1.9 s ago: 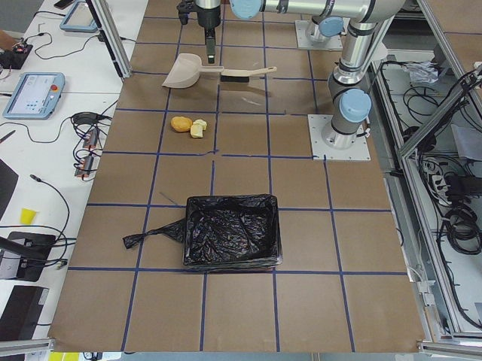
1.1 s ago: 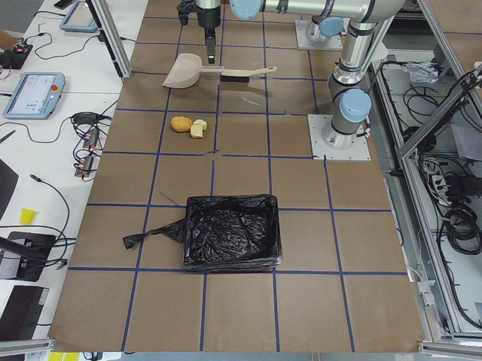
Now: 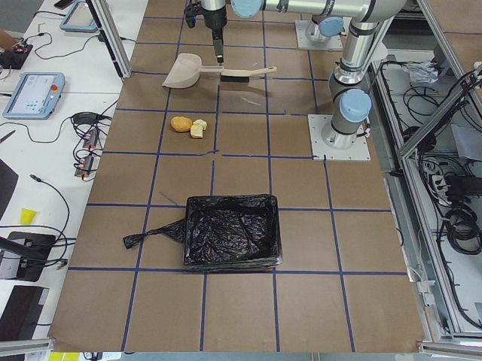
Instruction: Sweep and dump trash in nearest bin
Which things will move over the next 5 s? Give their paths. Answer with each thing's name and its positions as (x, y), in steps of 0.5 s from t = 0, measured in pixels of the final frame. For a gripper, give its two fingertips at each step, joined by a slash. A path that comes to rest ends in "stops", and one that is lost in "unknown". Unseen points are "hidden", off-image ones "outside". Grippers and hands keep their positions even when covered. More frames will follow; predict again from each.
robot's left gripper: (220, 63)/(220, 49) (222, 64)/(222, 50) (221, 67)/(222, 53) (222, 70)/(225, 56) (217, 71)/(222, 57) (212, 71)/(218, 59) (209, 72)/(216, 60) (212, 73)/(219, 61) (214, 77)/(220, 65) stops

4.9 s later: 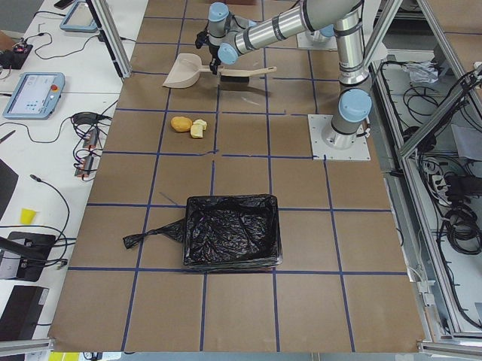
beige dustpan: (188, 71) (182, 65) (176, 59) (174, 63) (175, 76) (176, 89) (180, 106) (184, 124) (189, 142) (194, 150) (198, 156)
robot's left gripper: (215, 75)/(218, 68) (213, 72)/(215, 67) (205, 63)/(207, 58) (198, 66)/(201, 61) (197, 77)/(201, 72) (200, 98)/(206, 94) (202, 123)/(210, 120) (202, 141)/(210, 139) (197, 163)/(206, 161) (196, 175)/(204, 174) (199, 179)/(207, 178)
robot's right gripper: outside outside outside outside outside outside outside outside (235, 19)/(234, 9) (256, 46)/(256, 34) (267, 70)/(266, 57)

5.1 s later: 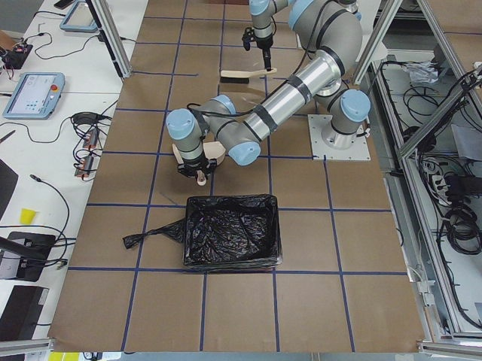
hand brush with black bristles: (243, 74) (243, 74) (243, 74) (243, 74) (243, 74) (243, 75) (243, 76) (234, 77) (213, 76) (202, 88) (201, 107)
robot's right gripper: (267, 71)/(266, 59) (268, 75)/(267, 64) (267, 76)/(266, 66) (265, 76)/(264, 68) (263, 79)/(261, 70) (263, 78)/(262, 70) (263, 77)/(262, 73) (253, 71)/(253, 68) (230, 76)/(232, 72) (218, 94)/(220, 90) (220, 112)/(221, 108)

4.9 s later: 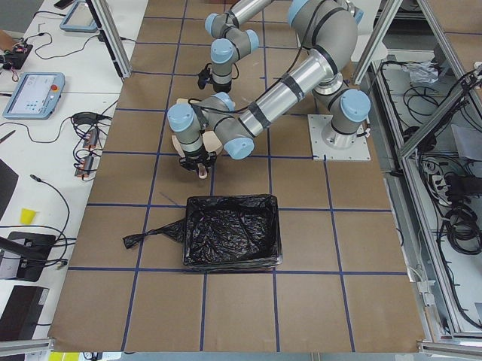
beige dustpan: (197, 148) (197, 148) (197, 148) (197, 148) (196, 147) (195, 146) (191, 141) (191, 143) (198, 161) (205, 179) (214, 196)
hand brush with black bristles: (200, 106) (205, 113) (210, 120) (215, 119) (223, 99) (231, 79) (238, 67) (242, 66) (242, 69) (242, 73) (242, 74)
orange potato-shaped lump: hidden hidden hidden hidden hidden hidden hidden (187, 136) (194, 159) (201, 181) (210, 200)
pale yellow bread chunk: hidden hidden hidden (214, 142) (214, 141) (213, 141) hidden hidden hidden hidden (233, 187)
pale yellow bread chunk: hidden hidden hidden (208, 147) (208, 147) (207, 147) hidden hidden hidden hidden (231, 203)
robot's left gripper: (200, 173)/(208, 171) (200, 173)/(207, 171) (200, 173)/(208, 171) (202, 172)/(209, 171) (202, 172)/(210, 170) (201, 172)/(209, 170) (200, 170)/(207, 168) (202, 167)/(209, 164) (211, 184)/(218, 179) (234, 209)/(240, 202) (263, 234)/(269, 226)
robot's right gripper: (220, 110)/(221, 106) (219, 122)/(218, 118) (225, 128)/(223, 125) (231, 120)/(229, 116) (237, 97)/(235, 93) (251, 71)/(250, 67) (260, 65)/(259, 61) (260, 67)/(260, 63) (260, 70)/(260, 67) (262, 72)/(262, 69) (261, 74)/(260, 63)

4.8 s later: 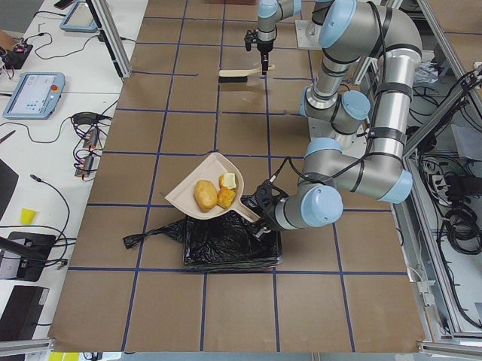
beige dustpan: (209, 190) (221, 205) (232, 219) (238, 230) (241, 236) (244, 240) (247, 245) (239, 234) (217, 199) (189, 155) (176, 125)
orange potato-shaped lump: (205, 194) (217, 207) (229, 221) (238, 218) (237, 210) (226, 214) (214, 217) (215, 217) (218, 216) stops
pale yellow bread chunk: (227, 181) (239, 195) (251, 209) (258, 219) (257, 221) (251, 219) (245, 218) hidden hidden (243, 217) (243, 217)
pale yellow bread chunk: (226, 197) (238, 211) (250, 225) (256, 233) (252, 234) (240, 232) (229, 231) hidden hidden (236, 232) (236, 232)
robot's left gripper: (251, 225)/(257, 217) (274, 245)/(280, 236) (285, 256)/(290, 247) (286, 256)/(292, 248) (286, 261)/(293, 253) (289, 264)/(296, 256) (287, 264)/(295, 257) (284, 256)/(293, 249) (255, 218)/(265, 213) (218, 169)/(228, 166) (196, 127)/(205, 127)
robot's right gripper: (262, 74)/(262, 66) (255, 70)/(254, 59) (241, 46)/(242, 34) (235, 16)/(234, 5) outside outside stops

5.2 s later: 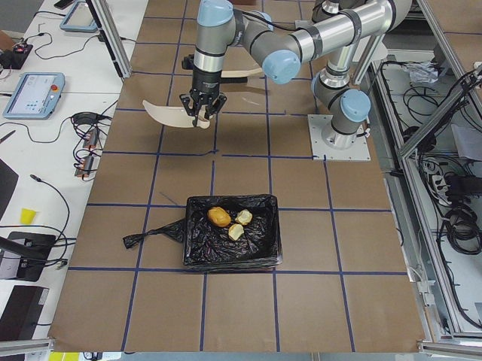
beige dustpan: (173, 116) (176, 88) (178, 75) (180, 71) (182, 67) (184, 68) (187, 71) (188, 73) stops
robot's left gripper: (193, 115)/(202, 114) (199, 91)/(206, 90) (205, 76)/(211, 74) (211, 69)/(215, 65) (213, 68)/(215, 63) (213, 67)/(215, 62) (215, 69)/(216, 64) (214, 69)/(215, 61) (213, 70)/(213, 57) (221, 66)/(222, 53) (223, 57)/(224, 42)

